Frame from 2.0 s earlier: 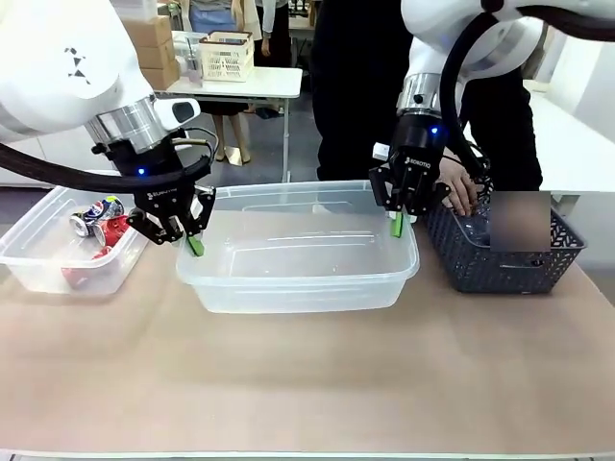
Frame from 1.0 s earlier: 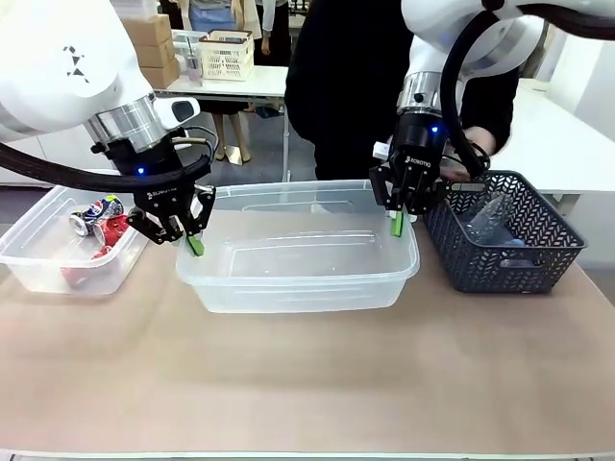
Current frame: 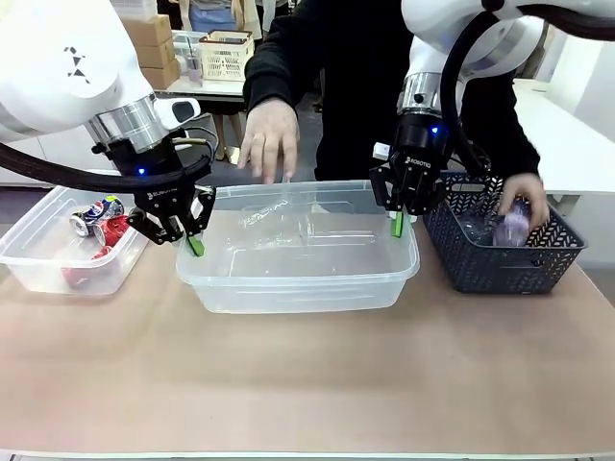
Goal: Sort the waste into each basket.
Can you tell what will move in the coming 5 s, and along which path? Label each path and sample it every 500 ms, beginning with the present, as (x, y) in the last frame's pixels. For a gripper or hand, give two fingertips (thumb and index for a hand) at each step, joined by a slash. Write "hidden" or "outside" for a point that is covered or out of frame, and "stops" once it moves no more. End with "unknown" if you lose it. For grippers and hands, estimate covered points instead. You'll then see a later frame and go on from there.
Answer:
clear plastic bin: (299, 247) (299, 247) (299, 247) (299, 247) (299, 247) (299, 247) (299, 247) (299, 247) (299, 247) (294, 230) (289, 213)
clear plastic cup: (270, 221) (246, 261) (245, 263) (245, 264) (244, 265) (244, 266) (244, 266) (243, 267) (243, 267) (244, 246) (245, 224)
small water bottle with pink label and blue cap: (512, 229) (375, 120) (344, 163) (314, 206) (283, 250) (283, 248) (283, 247) (280, 237) (280, 237) (277, 221) (274, 206)
large clear plastic bottle: (480, 232) (486, 221) (433, 164) (381, 107) (328, 50) (313, 141) (299, 231) (304, 236) (304, 236) (301, 221) (298, 206)
hand on the left: (291, 173)/(286, 180) (382, 117)/(381, 137) (365, 84)/(360, 106) (349, 50)/(339, 74) (332, 16)/(318, 42) (337, 107)/(318, 128) (343, 197)/(317, 214) (252, 137)/(276, 150) (213, 142)/(217, 188) (219, 142)/(220, 189) (224, 142)/(222, 190)
hand on the right: (502, 214)/(531, 229) (394, 119)/(393, 142) (394, 112)/(392, 134) (394, 106)/(391, 127) (394, 99)/(390, 119) outside outside (355, 151)/(349, 162) (345, 143)/(352, 185) (340, 143)/(350, 188) (336, 144)/(348, 191)
robot's left gripper: (200, 253)/(196, 254) (200, 253)/(196, 254) (200, 253)/(196, 254) (200, 253)/(196, 254) (200, 253)/(196, 254) (200, 253)/(196, 254) (200, 253)/(196, 254) (200, 253)/(196, 254) (200, 253)/(196, 254) (201, 250)/(197, 251) (202, 197)/(200, 197)
robot's right gripper: (397, 239)/(394, 238) (397, 239)/(394, 238) (397, 239)/(394, 238) (397, 239)/(394, 238) (397, 239)/(394, 238) (397, 239)/(394, 238) (397, 239)/(394, 238) (397, 239)/(394, 238) (397, 239)/(394, 238) (397, 237)/(394, 236) (374, 195)/(371, 195)

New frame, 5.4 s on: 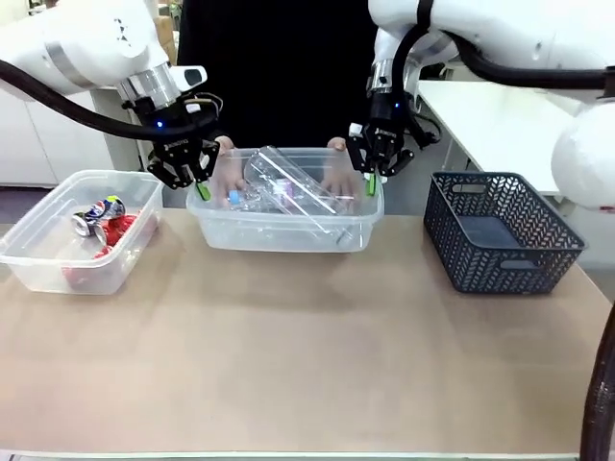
clear plastic bin: (285, 199) (284, 196) (284, 196) (285, 197) (286, 198) (287, 200) (288, 202) (289, 202) (288, 202) (283, 199) (278, 188)
clear plastic cup: (246, 207) (244, 205) (244, 205) (245, 206) (246, 206) (247, 207) (249, 209) (249, 209) (248, 209) (243, 207) (240, 195)
large clear plastic bottle: (296, 194) (295, 190) (295, 190) (296, 191) (298, 193) (299, 194) (300, 196) (300, 195) (299, 195) (295, 193) (291, 181)
hand on the left: (229, 142)/(224, 190) (227, 140)/(222, 188) (228, 141)/(222, 189) (227, 144)/(223, 193) (227, 148)/(224, 196) (227, 151)/(225, 200) (228, 152)/(226, 203) (228, 151)/(226, 202) (228, 151)/(226, 202) (225, 149)/(222, 198) (217, 136)/(213, 183)
hand on the right: (332, 144)/(346, 193) (333, 141)/(347, 191) (334, 142)/(348, 192) (336, 145)/(349, 194) (338, 148)/(350, 197) (340, 151)/(352, 199) (342, 153)/(354, 202) (343, 151)/(355, 200) (342, 151)/(353, 201) (339, 151)/(349, 199) (339, 141)/(350, 190)
robot's left gripper: (205, 199)/(203, 200) (206, 199)/(204, 200) (217, 194)/(190, 201) (218, 186)/(192, 193) (213, 161)/(169, 173) (210, 162)/(166, 175) (210, 161)/(166, 174) (210, 161)/(166, 175) (178, 182)/(126, 179) (167, 216)/(114, 210) (166, 211)/(125, 217)
robot's right gripper: (371, 197)/(369, 196) (372, 193)/(370, 192) (384, 194)/(358, 188) (383, 183)/(349, 173) (387, 172)/(349, 156) (402, 178)/(360, 160) (395, 173)/(354, 156) (396, 173)/(354, 155) (467, 205)/(420, 189) (513, 236)/(468, 212) (520, 236)/(490, 195)

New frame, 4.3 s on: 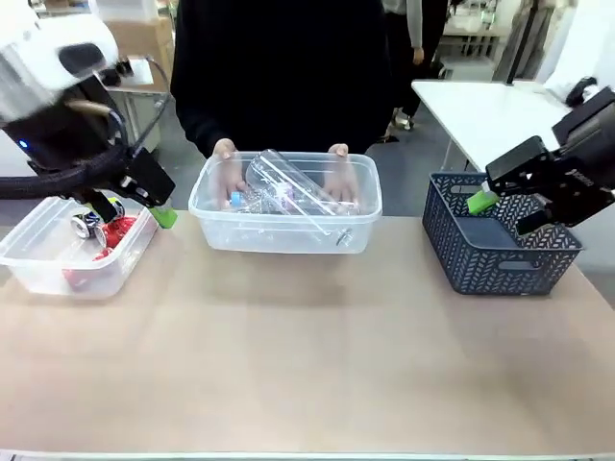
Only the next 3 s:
clear plastic bin: (285, 202) (279, 195) (270, 178) (229, 198) (192, 235) stops
clear plastic cup: (246, 209) (240, 203) (239, 181) (213, 190) (182, 219) stops
small water bottle with pink label and blue cap: (274, 195) (269, 189) (273, 173) (257, 195) (230, 237) stops
large clear plastic bottle: (297, 196) (291, 189) (280, 172) (226, 194) (196, 231) stops
hand on the left: (227, 153)/(225, 202) (221, 145)/(217, 194) (214, 123)/(209, 165) (227, 141)/(213, 167) (202, 174)/(194, 188) outside outside
hand on the right: (340, 154)/(350, 202) (336, 147)/(347, 196) (336, 141)/(343, 191) (282, 189)/(284, 233) (269, 219)/(272, 241) (365, 197)/(373, 198) (359, 211)/(368, 216)
robot's left gripper: (166, 216)/(113, 211) (170, 211)/(119, 207) (67, 98)/(66, 148) outside/(1, 100) outside/(7, 102) stops
robot's right gripper: (514, 235)/(468, 211) (510, 240)/(465, 215) (602, 213)/outside outside outside stops

